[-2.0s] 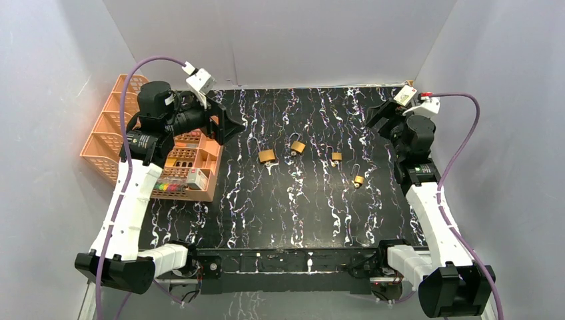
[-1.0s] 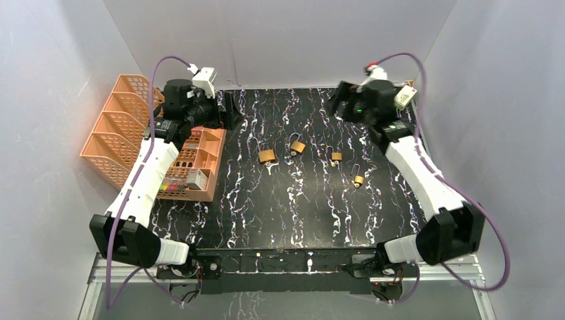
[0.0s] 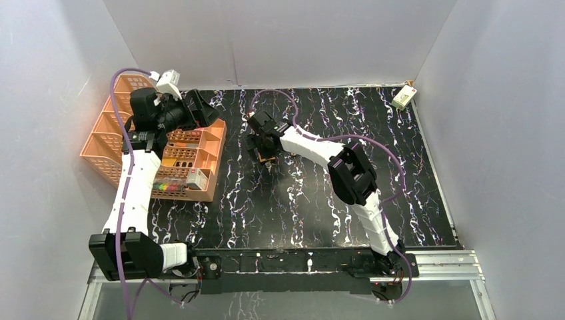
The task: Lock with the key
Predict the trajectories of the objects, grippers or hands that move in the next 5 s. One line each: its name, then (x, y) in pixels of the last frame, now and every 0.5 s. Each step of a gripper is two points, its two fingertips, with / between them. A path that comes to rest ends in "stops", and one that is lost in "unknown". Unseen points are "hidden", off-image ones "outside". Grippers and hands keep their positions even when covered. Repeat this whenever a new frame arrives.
large brass long-shackle padlock: (263, 152) (263, 152) (263, 152) (262, 153) (259, 155) (258, 166) (272, 165) (275, 160) (275, 154) (276, 148) (275, 143)
small silver key: (269, 165) (269, 165) (269, 165) (269, 165) (269, 167) (267, 178) hidden hidden hidden hidden hidden
robot's left gripper: (201, 115)/(222, 112) (221, 114)/(231, 128) (206, 100)/(225, 105) (193, 118)/(215, 113) (177, 114)/(201, 105) (208, 110)/(226, 114) (235, 137)/(241, 144) (255, 151)/(268, 156) (264, 144)/(271, 153) (255, 142)/(256, 150) (255, 139)/(257, 147)
robot's right gripper: (256, 162)/(277, 155) (258, 162)/(278, 156) (259, 160)/(275, 156) (260, 161)/(276, 156) (258, 166)/(271, 161) (262, 186)/(273, 179) (281, 163)/(291, 161) (282, 153)/(290, 154) (284, 151)/(290, 152) (288, 142)/(291, 146) (287, 142)/(289, 148)

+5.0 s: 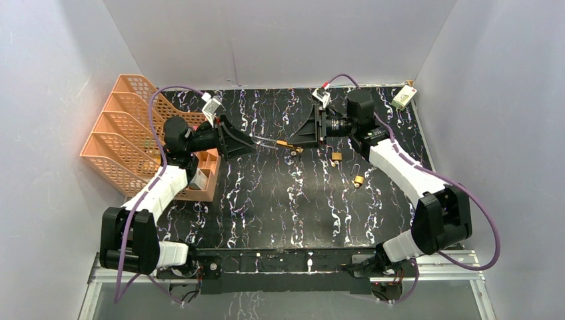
large brass long-shackle padlock: (275, 143) (275, 144) (275, 145) (275, 140) (274, 130) (273, 123) (275, 116) (280, 118) stops
small silver key: hidden hidden hidden hidden (292, 138) (293, 129) (297, 122) (301, 124) (303, 125) hidden hidden
robot's left gripper: (255, 141)/(256, 149) (256, 142)/(257, 146) (257, 146)/(257, 147) (257, 134)/(257, 135) (254, 119)/(254, 120) (254, 116)/(254, 117) (257, 111)/(257, 112) stops
robot's right gripper: (287, 141)/(290, 145) (286, 142)/(288, 147) (287, 142)/(288, 148) (284, 133)/(287, 138) (296, 136)/(305, 123) (289, 133)/(293, 116) (291, 135)/(294, 113) (290, 130)/(291, 116) (290, 133)/(289, 120) (284, 130)/(283, 117) (281, 126)/(281, 123)

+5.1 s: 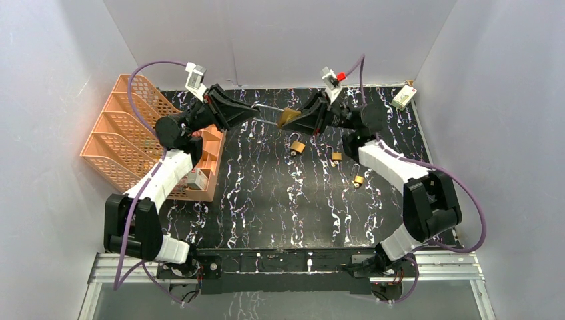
large brass long-shackle padlock: (282, 117) (293, 122) (298, 131) (298, 130) (298, 129) (298, 129) (301, 127) (301, 126) stops
robot's left gripper: (260, 109)/(259, 111) (262, 119)/(256, 134) (270, 140)/(266, 148) (270, 134)/(267, 141) (273, 135)/(271, 139) (273, 136)/(272, 137) (277, 135)/(276, 136) (279, 136)/(278, 137) (280, 135)/(279, 136) (282, 134)/(282, 135) (284, 132)/(284, 133)
robot's right gripper: (282, 125)/(281, 122) (304, 138)/(302, 135) (303, 136)/(301, 134) (303, 136)/(302, 134) (303, 136)/(302, 134) (304, 136)/(302, 134) (305, 134)/(303, 132) stops

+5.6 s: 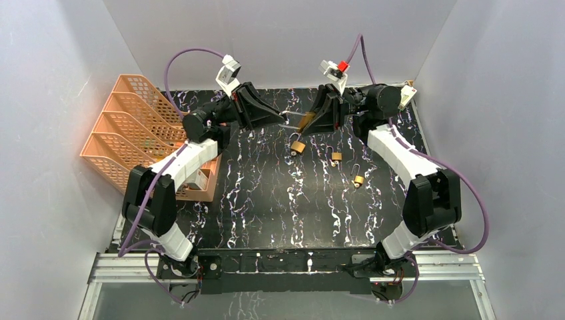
large brass long-shackle padlock: (300, 120) (298, 118) (296, 112) (297, 118) (300, 128) (298, 122) (298, 107) (294, 108) (289, 110) (287, 108) (285, 107)
small silver key: hidden hidden hidden hidden (305, 145) (305, 140) (306, 126) (303, 125) (300, 127) (298, 126) (296, 126)
robot's left gripper: (289, 118)/(288, 119) (291, 114)/(290, 115) (287, 100)/(287, 101) (287, 99)/(287, 100) (293, 108)/(293, 109) (292, 95)/(292, 96) (291, 85)/(291, 86) (283, 92)/(283, 93) (280, 92)/(280, 93) stops
robot's right gripper: (298, 134)/(296, 130) (295, 135)/(293, 132) (289, 127)/(288, 123) (288, 126)/(287, 124) (302, 118)/(305, 103) (317, 127)/(325, 113) (319, 133)/(329, 113) (315, 135)/(323, 116) (298, 133)/(302, 118) (294, 131)/(296, 120) (293, 126)/(293, 126)

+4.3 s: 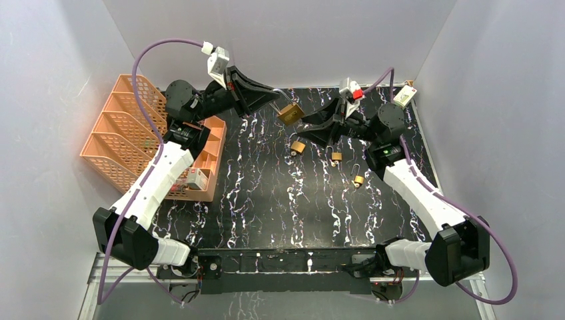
large brass long-shackle padlock: (288, 109) (285, 107) (284, 106) (283, 112) (266, 80) (242, 99) (227, 147) (229, 172) (232, 169) (234, 166) (234, 164)
small silver key: (298, 126) (297, 126) (294, 126) (298, 136) (298, 157) (304, 140) (270, 151) (250, 172) stops
robot's left gripper: (279, 91)/(279, 93) (277, 90)/(278, 91) (277, 88)/(277, 90) (271, 87)/(272, 88) (270, 88)/(270, 89) (251, 57)/(251, 59) (225, 115)/(227, 115) (222, 146)/(224, 146) (226, 151)/(228, 151) stops
robot's right gripper: (297, 131)/(300, 118) (294, 130)/(295, 121) (293, 125)/(293, 125) (297, 128)/(297, 128) (301, 139)/(301, 139) (303, 151)/(303, 151) (293, 140)/(293, 140) (259, 161)/(259, 161) (246, 167)/(246, 167) stops

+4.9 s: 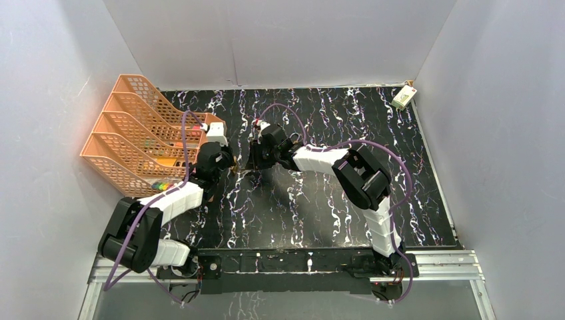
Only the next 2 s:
robot's left gripper: (228, 148)/(232, 147) (221, 131)/(241, 131) (219, 116)/(245, 113) (217, 102)/(241, 88) (212, 107)/(235, 91)
robot's right gripper: (246, 167)/(252, 166) (264, 143)/(284, 143) (279, 130)/(302, 131) (287, 135)/(309, 137) (287, 141)/(308, 146)

